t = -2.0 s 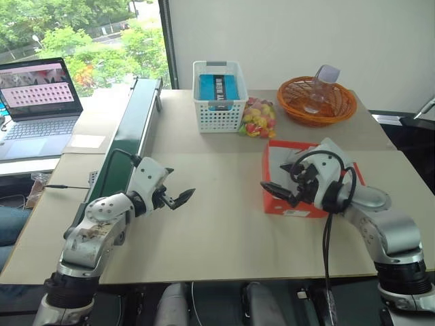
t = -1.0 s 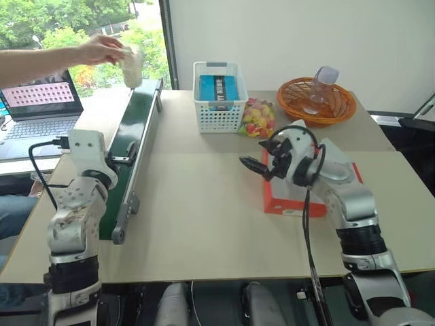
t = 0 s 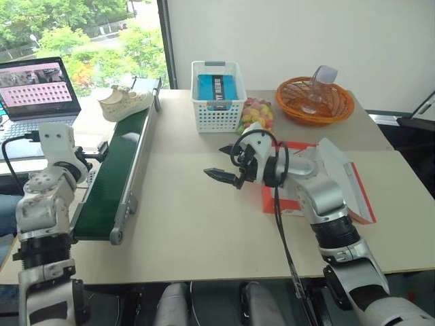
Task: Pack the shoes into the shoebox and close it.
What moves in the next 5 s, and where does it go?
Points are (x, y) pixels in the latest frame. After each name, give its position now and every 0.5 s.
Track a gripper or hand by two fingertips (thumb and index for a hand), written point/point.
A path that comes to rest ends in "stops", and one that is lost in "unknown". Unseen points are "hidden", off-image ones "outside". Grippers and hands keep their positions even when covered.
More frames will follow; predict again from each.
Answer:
cream clog shoe: (125, 104) (118, 123) (114, 141) (139, 143) (202, 127) (250, 132) (255, 136) (267, 147) (288, 162) (309, 177) (309, 181)
left gripper: (65, 138)/(106, 142) (71, 123)/(103, 134) (95, 143)/(109, 151) (134, 146)/(140, 150) (201, 126)/(206, 128) (253, 130)/(258, 132) (250, 134)/(268, 140) (245, 137)/(262, 148) (236, 147)/(251, 160) (227, 156)/(241, 171) (222, 157)/(236, 173)
right gripper: (203, 170)/(219, 149) (206, 170)/(222, 149) (208, 168)/(225, 147) (218, 152)/(232, 136) (238, 116)/(246, 111) (262, 97)/(271, 100) (266, 114)/(271, 116) (277, 126)/(281, 128) (292, 142)/(295, 142) (306, 158)/(309, 155) (300, 166)/(304, 156)

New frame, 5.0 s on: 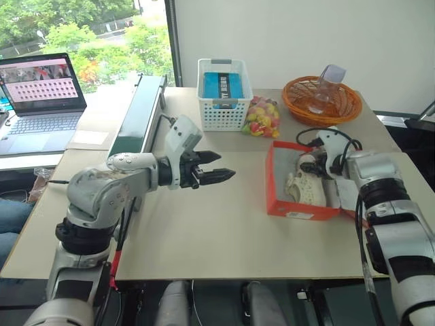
cream clog shoe: hidden (10, 101) (148, 78) (147, 93) (139, 111) (129, 136) (130, 147) (155, 144) (214, 136) (247, 134) (259, 141)
left gripper: (222, 157)/(236, 173) (205, 151)/(221, 166) (135, 145)/(169, 154) (88, 152)/(130, 156) (101, 124)/(137, 124) (111, 129)/(137, 131) (123, 139)/(139, 141) (153, 139)/(159, 139) (214, 133)/(219, 133) (247, 132)/(252, 133) (261, 138)/(266, 139)
right gripper: (300, 166)/(304, 156) (290, 118)/(308, 107) (228, 156)/(243, 141) (214, 170)/(230, 155) (212, 170)/(229, 155) (213, 172)/(230, 156) (214, 170)/(232, 155) (227, 156)/(243, 146) (258, 125)/(268, 126) (270, 114)/(277, 119) (267, 122)/(273, 122)
human hand: outside (2, 83)/(9, 75) (141, 65)/(147, 59) outside outside outside outside outside outside outside outside

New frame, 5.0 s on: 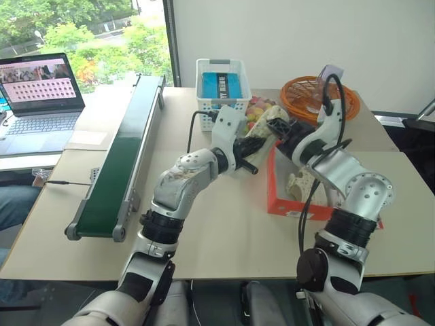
cream clog shoe: (309, 181) (309, 181) (309, 181) (310, 182) (312, 185) (312, 188) (302, 187) (304, 185) (314, 185) (310, 184) (307, 183)
cream clog shoe: (259, 141) (272, 140) (291, 147) (292, 156) (294, 176) (294, 183) (281, 183) (280, 185) (285, 187) (281, 185) (278, 184)
red shoebox with hinged lid: (315, 182) (315, 182) (315, 182) (316, 182) (318, 184) (316, 187) (309, 185) (304, 185) (311, 185) (307, 183) (304, 182)
left gripper: (261, 138)/(266, 139) (247, 135)/(265, 143) (234, 144)/(251, 151) (224, 148)/(241, 155) (225, 149)/(242, 157) (226, 148)/(244, 157) (228, 149)/(246, 158) (232, 155)/(249, 166) (241, 162)/(252, 178) (239, 166)/(248, 184) (232, 168)/(241, 186)
right gripper: (267, 122)/(273, 122) (283, 119)/(286, 121) (297, 121)/(300, 119) (298, 133)/(301, 130) (293, 156)/(297, 152) (287, 167)/(291, 162) (262, 170)/(266, 158) (260, 145)/(281, 137) (311, 179)/(328, 174) (351, 221)/(352, 232) (326, 238)/(332, 225)

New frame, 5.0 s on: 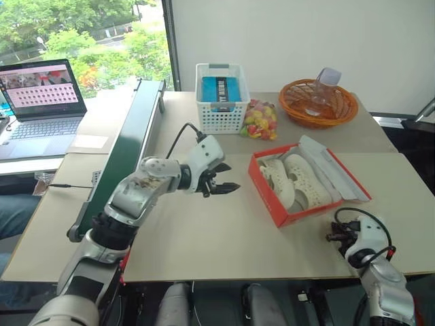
cream clog shoe: (307, 183) (304, 178) (304, 178) (304, 178) (304, 178) (304, 178) (302, 178) (297, 172) (288, 173) hidden hidden
cream clog shoe: (278, 184) (278, 182) (278, 182) (278, 182) (278, 182) (278, 182) (277, 182) (269, 176) (262, 177) hidden hidden
red shoebox with hinged lid: (304, 182) (300, 178) (300, 178) (300, 178) (300, 178) (300, 178) (299, 177) (299, 161) (286, 161) (280, 178) (283, 179)
left gripper: (232, 168)/(241, 186) (231, 167)/(241, 185) (232, 168)/(243, 185) (234, 160)/(244, 177) (224, 145)/(233, 163) (215, 129)/(226, 146) (204, 119)/(215, 137) (207, 121)/(219, 139) (209, 125)/(221, 142) (201, 126)/(215, 142) (192, 131)/(208, 146)
right gripper: (326, 238)/(332, 225) (336, 201)/(341, 194) (343, 204)/(346, 200) (376, 190)/(379, 184) (377, 190)/(380, 183) (356, 202)/(362, 197) (334, 194)/(341, 188) (336, 173)/(342, 166) (324, 156)/(330, 149) (275, 151)/(274, 146) (250, 157)/(256, 153)

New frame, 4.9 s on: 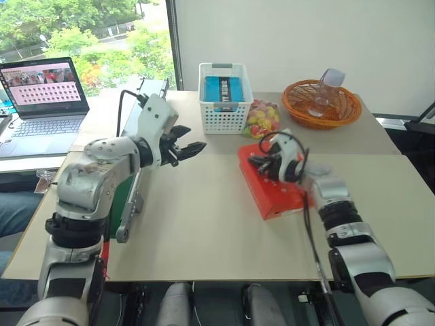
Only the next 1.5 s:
left gripper: (191, 129)/(207, 144) (197, 140)/(211, 154) (204, 144)/(217, 159) (194, 164)/(211, 173)
right gripper: (247, 160)/(252, 156) (263, 144)/(270, 138) (296, 160)/(314, 146) (334, 191)/(365, 192)

